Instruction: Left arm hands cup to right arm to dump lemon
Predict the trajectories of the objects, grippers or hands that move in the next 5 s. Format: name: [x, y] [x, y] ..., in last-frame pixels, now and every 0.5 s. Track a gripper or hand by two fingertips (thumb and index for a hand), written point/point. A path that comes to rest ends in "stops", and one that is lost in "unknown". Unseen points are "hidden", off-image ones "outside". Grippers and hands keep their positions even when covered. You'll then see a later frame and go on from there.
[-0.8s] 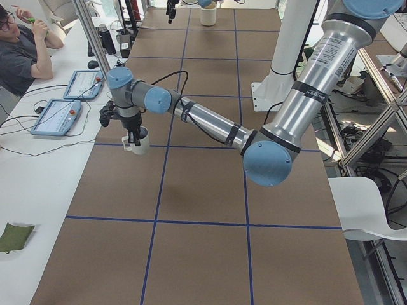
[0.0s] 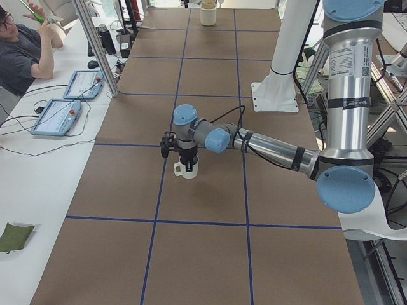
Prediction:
white mug: [188, 167] [199, 173] [203, 175] stops
hand on the right: [43, 24]/[46, 20] [39, 24]/[43, 21] [37, 24]/[40, 21] [35, 24]/[39, 20] [33, 24]/[37, 20] [32, 23]/[35, 20] [32, 23]/[35, 20] [34, 23]/[38, 20] [33, 23]/[36, 19] [36, 23]/[39, 20] [37, 24]/[40, 20]
robot's left gripper: [190, 171]/[190, 170] [203, 177]/[203, 176] [205, 180]/[205, 170] [199, 181]/[203, 165] [172, 184]/[181, 167] [167, 208]/[175, 187] [173, 222]/[179, 200] [172, 219]/[179, 197] stops
robot's right gripper: [188, 8]/[184, 2] [197, 7]/[194, 1] [198, 7]/[195, 1] [200, 5]/outside [205, 0]/outside [211, 1]/outside [211, 2]/outside [210, 3]/outside [207, 4]/outside stops

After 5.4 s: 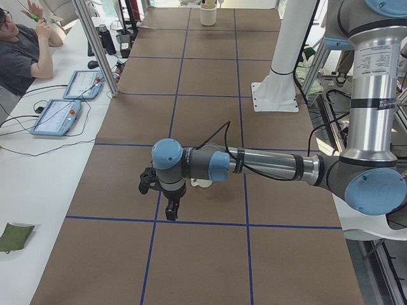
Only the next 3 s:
hand on the left: [22, 11]/[28, 1] [25, 13]/[27, 6] [27, 14]/[26, 9] [26, 12]/[22, 6] [24, 13]/[19, 7] [21, 15]/[16, 8] [19, 17]/[13, 10]

